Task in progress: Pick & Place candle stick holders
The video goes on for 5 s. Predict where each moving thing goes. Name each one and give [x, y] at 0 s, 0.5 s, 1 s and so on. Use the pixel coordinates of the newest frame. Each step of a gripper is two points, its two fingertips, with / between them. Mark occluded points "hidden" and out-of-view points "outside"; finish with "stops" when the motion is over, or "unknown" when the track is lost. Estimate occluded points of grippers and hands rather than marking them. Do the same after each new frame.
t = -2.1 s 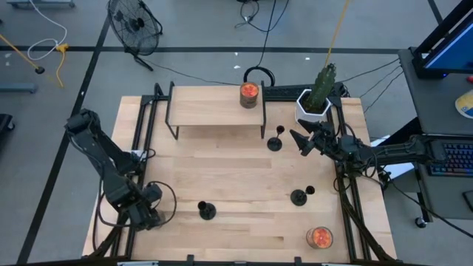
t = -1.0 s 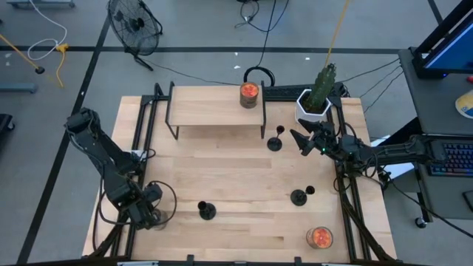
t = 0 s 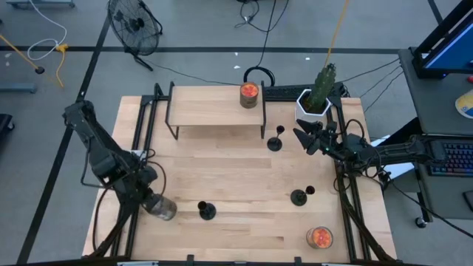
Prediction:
silver-topped dark can: [162, 207] [172, 191] [176, 170] [194, 160] [207, 150] [217, 144] [222, 142] [225, 141] [231, 142] stops
robot's left gripper: [154, 200]/[154, 200] [165, 183]/[165, 183] [168, 163]/[168, 163] [187, 152]/[187, 152] [200, 141]/[200, 141] [210, 137]/[210, 137] [211, 135]/[211, 135] [215, 134]/[215, 134] [225, 138]/[225, 138] stops
robot's right gripper: [294, 128]/[296, 120] [298, 120]/[302, 115] [296, 125]/[296, 120] [284, 137]/[284, 121] [257, 148]/[258, 127] [239, 151]/[241, 130] [226, 152]/[227, 129] stops

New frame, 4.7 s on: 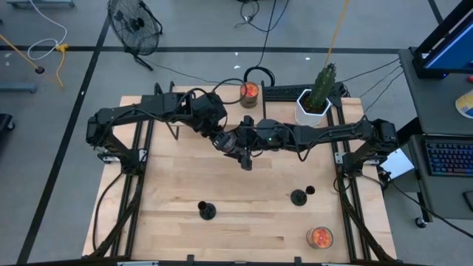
silver-topped dark can: [233, 141] [234, 140] [234, 137] [231, 112] [223, 103] [226, 101] stops
robot's left gripper: [225, 138]/[225, 138] [226, 134]/[227, 136] [221, 131]/[224, 135] [194, 117]/[198, 122] [181, 118]/[186, 122] stops
robot's right gripper: [224, 151]/[226, 132] [225, 150]/[228, 131] [225, 146]/[230, 128] [220, 114]/[231, 100] [212, 103]/[226, 92] [216, 98]/[232, 91] [214, 104]/[228, 96] [215, 105]/[229, 96] [216, 104]/[231, 93] [214, 100]/[229, 87] [212, 109]/[222, 99]

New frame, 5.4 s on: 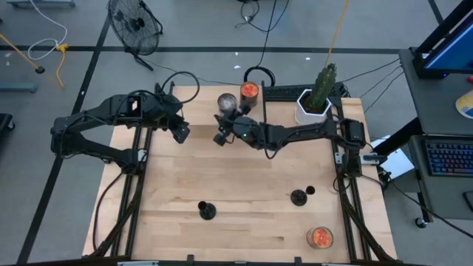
silver-topped dark can: [228, 105] [229, 102] [232, 95] stops
robot's left gripper: [184, 119]/[188, 124] [184, 119]/[188, 124] [184, 119]/[189, 123] [185, 119]/[189, 124] [185, 119]/[189, 123] [185, 122]/[189, 126] [195, 136]/[198, 142] [197, 150]/[199, 157] [179, 150]/[178, 155] [173, 149]/[172, 155] [173, 150]/[172, 156]
robot's right gripper: [216, 115]/[220, 110] [220, 113]/[223, 110] [224, 104]/[227, 101] [218, 113]/[221, 109] [254, 109]/[258, 106] [277, 135]/[278, 133] [288, 164]/[288, 164] [295, 180]/[295, 180] [322, 203]/[322, 203] [346, 219]/[347, 219] [341, 228]/[346, 224]

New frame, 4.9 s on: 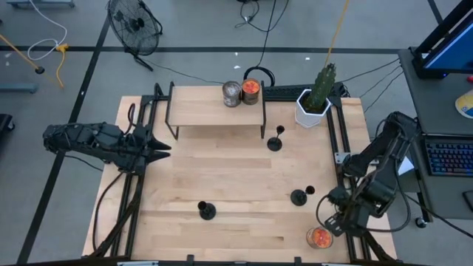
orange-topped can: [319, 238] [319, 238] [319, 238] [319, 238] [320, 238] [319, 239] [317, 243] [308, 248] [286, 233] [263, 198] [260, 162]
robot's right gripper: [342, 226]/[347, 224] [336, 233]/[345, 227] [330, 237]/[339, 232] [329, 234]/[337, 229] [327, 234]/[335, 230] [329, 233]/[331, 232] [328, 238]/[328, 238] [327, 252]/[327, 252] [291, 231]/[291, 231] [269, 194]/[269, 194] [270, 158]/[270, 158]

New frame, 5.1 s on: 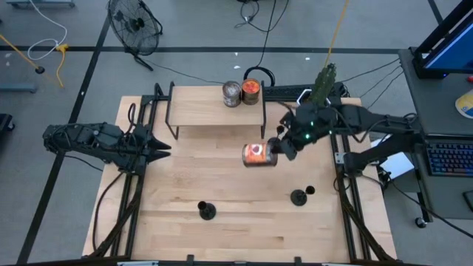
orange-topped can: [260, 154] [250, 133] [249, 115] [251, 111] stops
robot's right gripper: [271, 152]/[271, 152] [262, 131]/[262, 131] [261, 111]/[261, 110] [261, 108]/[261, 108] [263, 107]/[263, 107] [262, 106]/[262, 106] [259, 103]/[260, 103] [255, 100]/[257, 99] [253, 94]/[255, 93] [275, 105]/[275, 105] [268, 115]/[268, 115]

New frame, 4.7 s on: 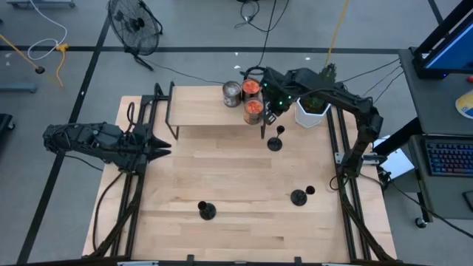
orange-topped can: [253, 112] [250, 112] [247, 111] [244, 110] stops
robot's right gripper: [272, 111]/[272, 111] [265, 113]/[266, 113] [259, 111]/[259, 111] [255, 109]/[255, 109] [251, 120]/[251, 120] [246, 118]/[246, 118] [247, 114]/[247, 114] [251, 124]/[251, 124] [289, 149]/[289, 149] [312, 168]/[312, 168] [328, 186]/[329, 183]

